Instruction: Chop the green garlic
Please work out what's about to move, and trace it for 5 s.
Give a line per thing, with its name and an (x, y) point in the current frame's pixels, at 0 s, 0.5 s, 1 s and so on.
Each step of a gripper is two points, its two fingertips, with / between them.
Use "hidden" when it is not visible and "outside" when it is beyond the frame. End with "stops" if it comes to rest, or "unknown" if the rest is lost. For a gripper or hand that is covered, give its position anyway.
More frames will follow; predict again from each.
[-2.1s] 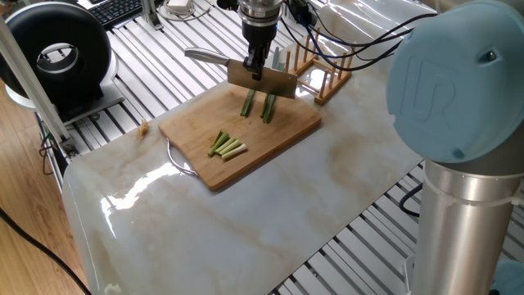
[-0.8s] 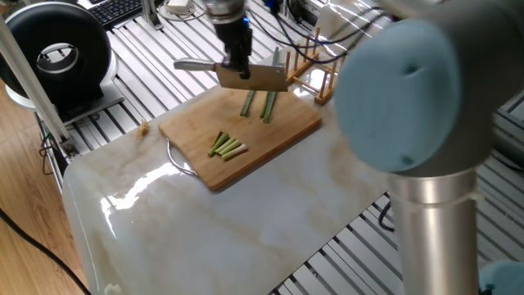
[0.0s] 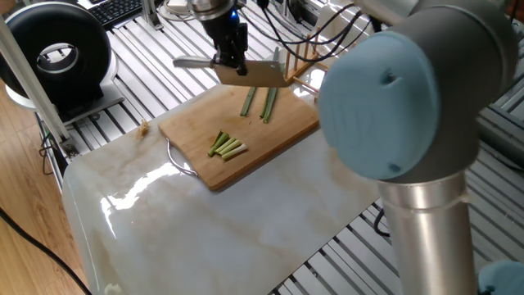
steel cleaver: (239, 71) (237, 65) (232, 59) (221, 58) (205, 62) (194, 70) (189, 72) (202, 63) (220, 56) (228, 58) (233, 62)
gripper: (244, 74)/(244, 74) (248, 65)/(248, 64) (238, 62)/(238, 61) (223, 62)/(224, 62) (208, 65)/(208, 65) (199, 75)/(199, 75) (194, 79)/(195, 78) (207, 65)/(207, 64) (228, 59)/(228, 59) (241, 58)/(241, 57) (241, 67)/(242, 66)

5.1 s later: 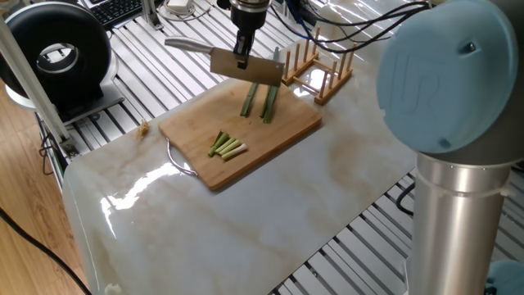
steel cleaver: (234, 63) (237, 70) (235, 75) (232, 81) (228, 84) (228, 83) (235, 73) (246, 67) (245, 62) (232, 57) (219, 51)
gripper: (241, 67)/(242, 67) (243, 73)/(244, 73) (245, 79)/(245, 78) (242, 84)/(242, 84) (236, 88)/(237, 88) (233, 88)/(234, 87) (239, 80)/(239, 79) (252, 70)/(252, 70) (257, 67)/(258, 66) (242, 62)/(242, 62) (228, 58)/(228, 57)

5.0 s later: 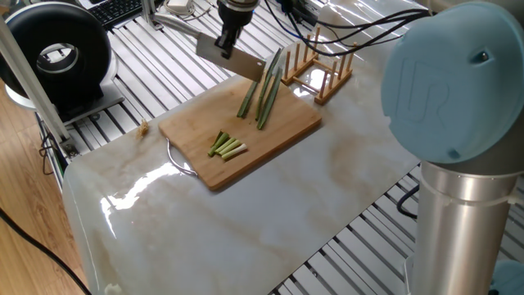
gripper: (226, 57)/(226, 56) (221, 56)/(221, 56) (224, 59)/(224, 58) (227, 61)/(227, 60) (230, 64)/(230, 64) (230, 66)/(231, 66) (228, 66)/(228, 65) (227, 66)/(227, 66) (229, 61)/(230, 61) stops

